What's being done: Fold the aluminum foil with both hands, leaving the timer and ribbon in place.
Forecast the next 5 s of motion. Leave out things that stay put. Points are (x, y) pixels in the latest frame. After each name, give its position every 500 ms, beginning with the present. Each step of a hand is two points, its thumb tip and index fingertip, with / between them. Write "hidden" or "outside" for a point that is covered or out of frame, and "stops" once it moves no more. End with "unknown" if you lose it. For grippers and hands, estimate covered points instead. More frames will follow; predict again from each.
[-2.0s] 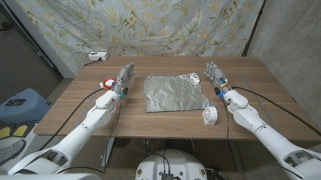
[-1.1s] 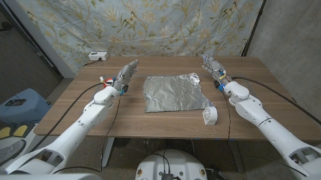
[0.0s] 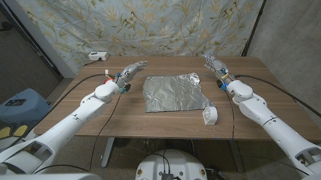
left robot hand: (143, 69)/(146, 62) (144, 69)/(147, 64) (145, 69)/(148, 64) (146, 72)/(149, 68) (147, 74)/(151, 73) (147, 77)/(151, 75) (147, 78)/(152, 77) (147, 80)/(152, 79) (147, 81)/(152, 81) stops
right robot hand: (205, 65)/(208, 54) (205, 64)/(208, 53) (204, 62)/(206, 52) (204, 61)/(204, 51) (204, 59)/(202, 49) (204, 58)/(201, 49) (204, 58)/(201, 49) (205, 58)/(201, 50) stops

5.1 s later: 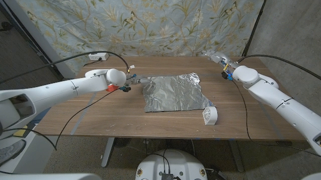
right robot hand: (207, 59)/(202, 52) (207, 60)/(202, 53) (207, 60)/(202, 53) (206, 60)/(199, 55) (204, 62)/(196, 58) (204, 63)/(194, 61) (204, 65)/(194, 64) (204, 67)/(194, 67) (203, 68)/(194, 69) (202, 69)/(193, 71) (201, 71)/(192, 72)

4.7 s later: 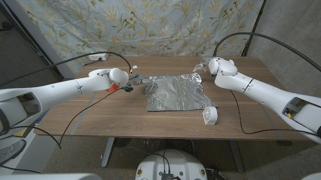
right robot hand: (201, 70)/(193, 71) (200, 72)/(192, 73) (200, 74)/(192, 75) (200, 75)/(193, 76) (201, 75)/(196, 76) (203, 76)/(199, 76) stops

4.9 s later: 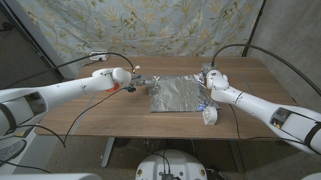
aluminum foil sheet: (180, 94) (180, 94) (181, 93) (182, 93) (181, 93) (180, 93) (178, 94) (176, 94) (175, 94) (174, 95) (172, 96)
right robot hand: (204, 78)/(201, 76) (203, 76)/(200, 75) (202, 74)/(199, 72) (199, 71)/(196, 70) (196, 68)/(193, 67) (193, 66)/(190, 65) (190, 64)/(187, 63) (187, 64)/(184, 63) (185, 64)/(182, 62) (182, 63)/(179, 62) (179, 63)/(176, 63)

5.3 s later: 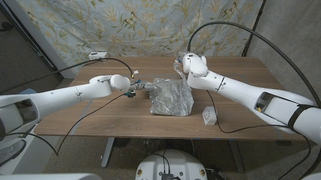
left robot hand: (152, 87)/(158, 89) (151, 87)/(157, 88) (151, 87)/(157, 88) (151, 87)/(157, 88) (151, 88)/(157, 89) (150, 88)/(156, 88) (150, 88)/(156, 88) (150, 88)/(156, 88) (150, 87)/(156, 87) (149, 86)/(155, 85) (148, 84)/(153, 82)
right robot hand: (178, 64)/(175, 64) (175, 65)/(172, 65) (173, 66)/(170, 66) (171, 67)/(168, 67) (170, 69)/(166, 68) (169, 71)/(165, 70) (167, 73)/(162, 70) (162, 71)/(157, 64) (162, 71)/(156, 62) stops

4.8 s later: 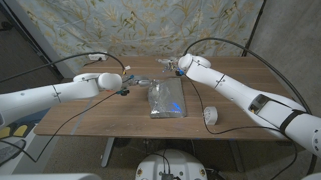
left robot hand: (147, 85)/(153, 84) (149, 83)/(154, 81) (151, 81)/(157, 79) (155, 81)/(162, 78) (156, 83)/(164, 82) (156, 87)/(164, 87) (156, 89)/(163, 90) stops
right robot hand: (163, 71)/(156, 60) (164, 71)/(157, 60) (165, 71)/(159, 60) (166, 72)/(161, 60) (167, 72)/(162, 60) (168, 72)/(163, 60) (169, 72)/(164, 59) (171, 70)/(166, 59) (173, 69)/(166, 61) (173, 72)/(165, 66) (173, 78)/(165, 72)

